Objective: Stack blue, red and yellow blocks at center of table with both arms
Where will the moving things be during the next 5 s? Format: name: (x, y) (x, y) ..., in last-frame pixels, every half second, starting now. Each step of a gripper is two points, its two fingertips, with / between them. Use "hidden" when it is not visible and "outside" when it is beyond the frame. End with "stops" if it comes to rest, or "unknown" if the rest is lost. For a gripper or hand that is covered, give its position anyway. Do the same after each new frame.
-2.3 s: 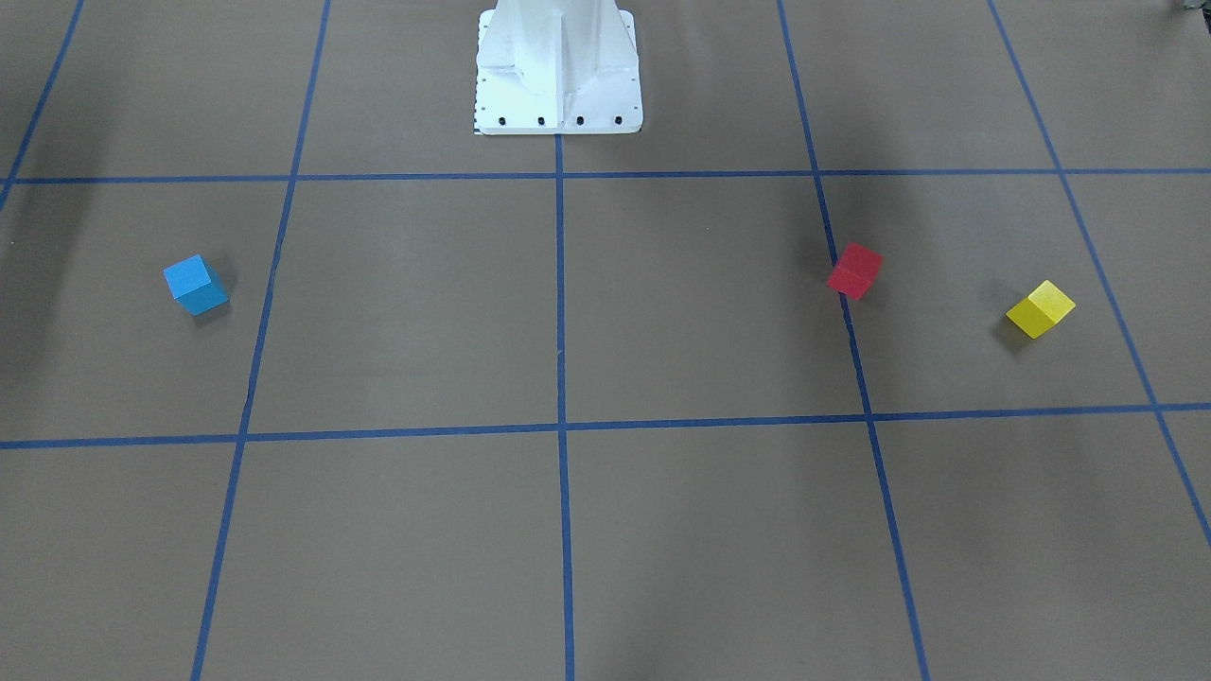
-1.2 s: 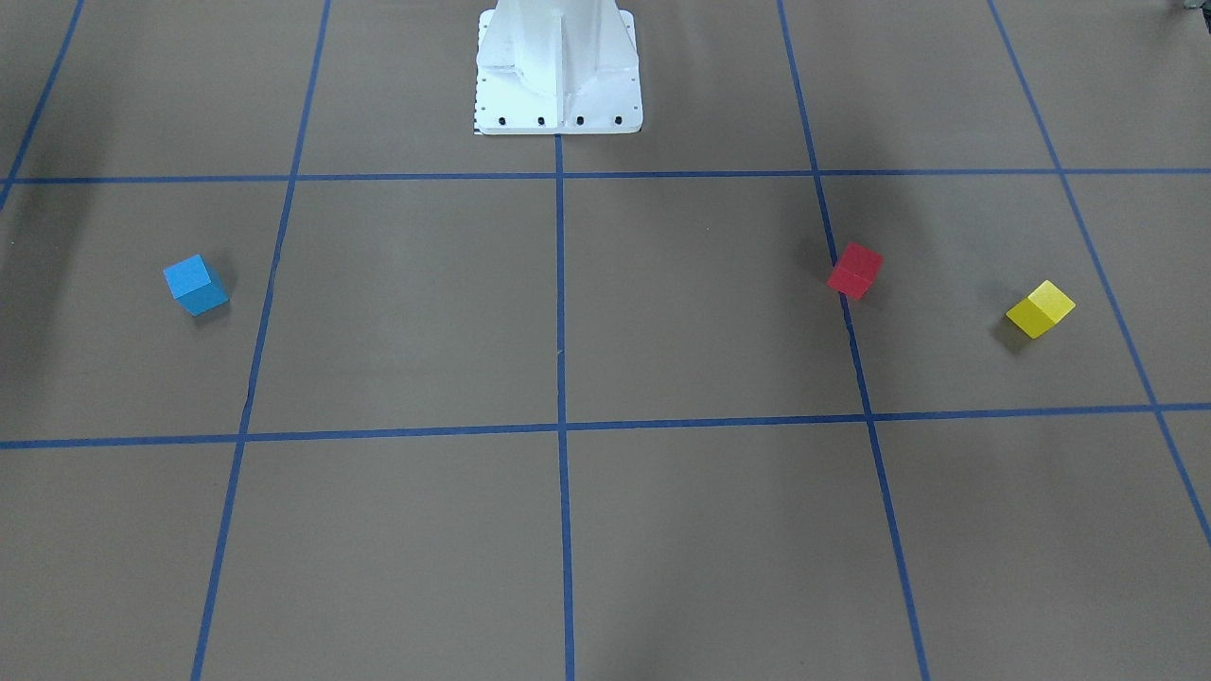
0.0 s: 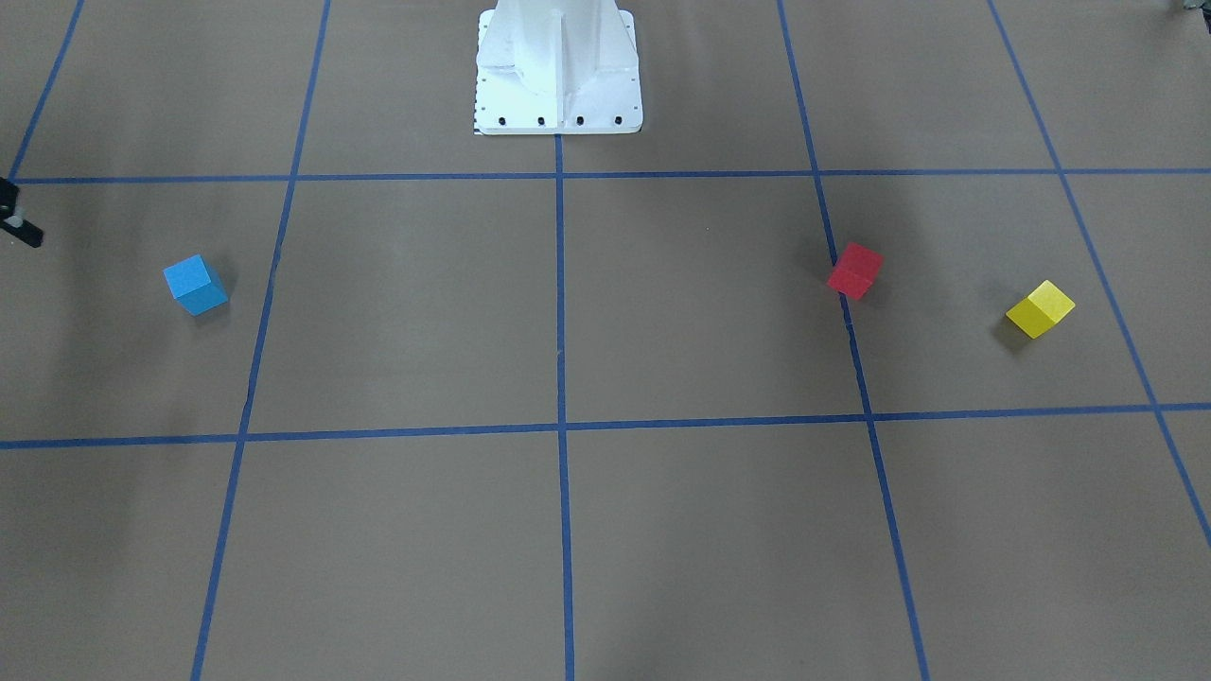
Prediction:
blue block: (195, 286) (195, 286) (196, 286) (206, 285) (216, 284) (300, 302) (418, 323) (509, 337) (532, 341) (555, 345) (562, 346)
robot's right gripper: (38, 245)/outside (184, 272)/(112, 297) (228, 260)/(163, 287) (231, 270)/(173, 293) (238, 274)/(202, 290) (311, 297)/(273, 309) (449, 312)/(410, 316) (550, 338)/(512, 338) (576, 343)/(540, 345) (599, 341)/(535, 346) (572, 359)/(499, 362)

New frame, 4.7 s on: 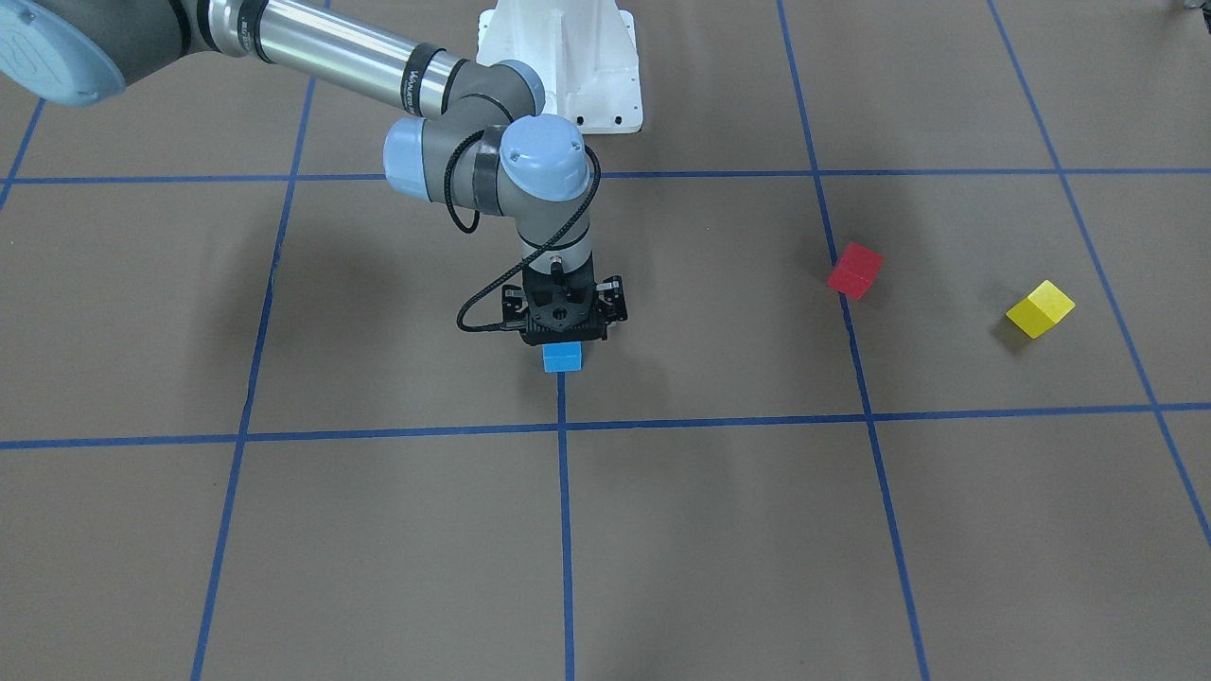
red block: (855, 270) (855, 270) (855, 270) (855, 270) (855, 270) (855, 270) (853, 270) (837, 267) (807, 262) (718, 278) (612, 301)
robot's left gripper: outside outside (1138, 328)/(1059, 293) (1005, 314)/(937, 280) (929, 289)/(868, 257) (903, 284)/(845, 254) (877, 278)/(822, 251) (860, 278)/(826, 261) (836, 272)/(799, 257) (737, 278)/(695, 267) (616, 302)/(574, 297)
robot's right gripper: (602, 340)/(536, 345) (526, 378)/(448, 382) (259, 422)/(165, 438) outside outside outside outside outside outside outside outside

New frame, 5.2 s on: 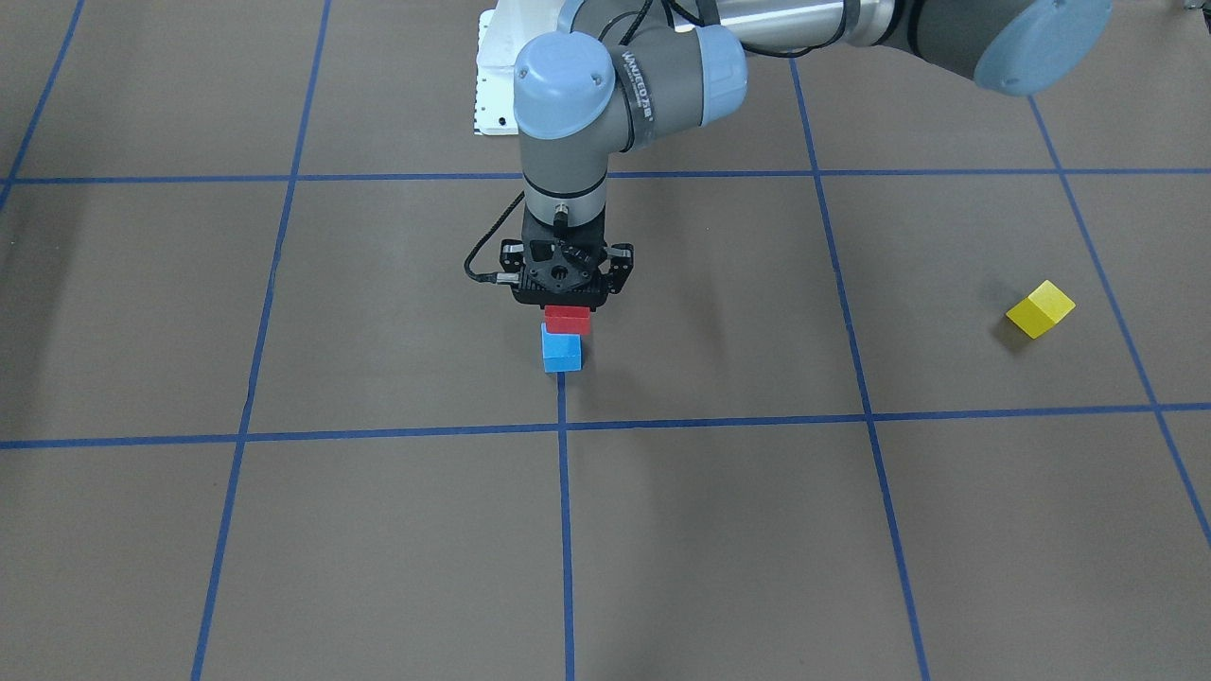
red block: (568, 310) (564, 321) (560, 331) (558, 327) (561, 333) (564, 338) stops
robot's left gripper: (591, 309)/(548, 307) (579, 333)/(538, 333) (579, 333)/(539, 333) (578, 330)/(537, 330) (579, 332)/(539, 331) (581, 336)/(541, 335) (591, 347)/(547, 345) (597, 338)/(527, 333) (634, 304)/(561, 292) (854, 312)/(780, 286) (1054, 303)/(983, 268)

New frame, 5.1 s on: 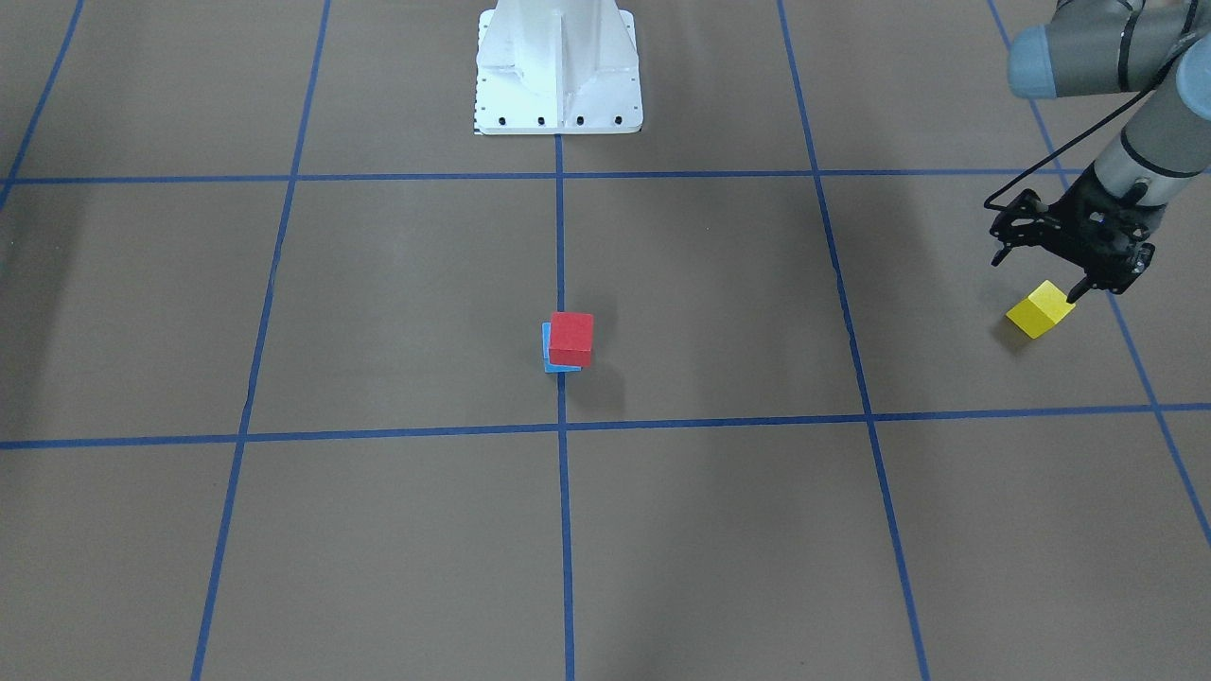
yellow block: (1039, 308) (1039, 308) (1039, 308) (1039, 308) (1039, 308) (1006, 308) (953, 307) (889, 306) (756, 305) (623, 303) (576, 309)
robot's left gripper: (1064, 300)/(995, 265) (1090, 315)/(1028, 281) (1090, 318)/(1029, 284) (1089, 320)/(1029, 286) (1079, 322)/(1021, 288) (1051, 320)/(1009, 293) (1000, 305)/(965, 284) (905, 318)/(863, 302) (731, 290)/(686, 283) (612, 302)/(567, 300) (595, 316)/(550, 315)

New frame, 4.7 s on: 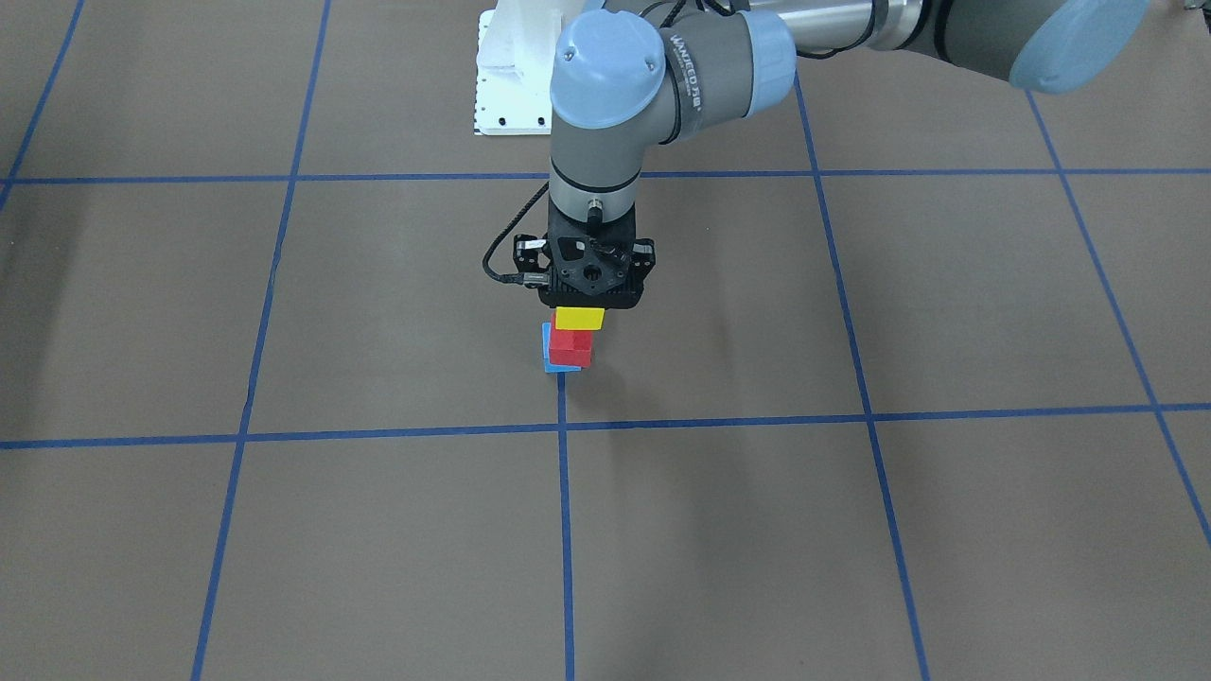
robot's left gripper: (601, 308)/(555, 306) (594, 317)/(550, 317) (601, 314)/(534, 312) (600, 305)/(524, 299) (705, 277)/(627, 262) (971, 278)/(886, 252) (1191, 253)/(1104, 236) outside/(1175, 207) outside outside outside

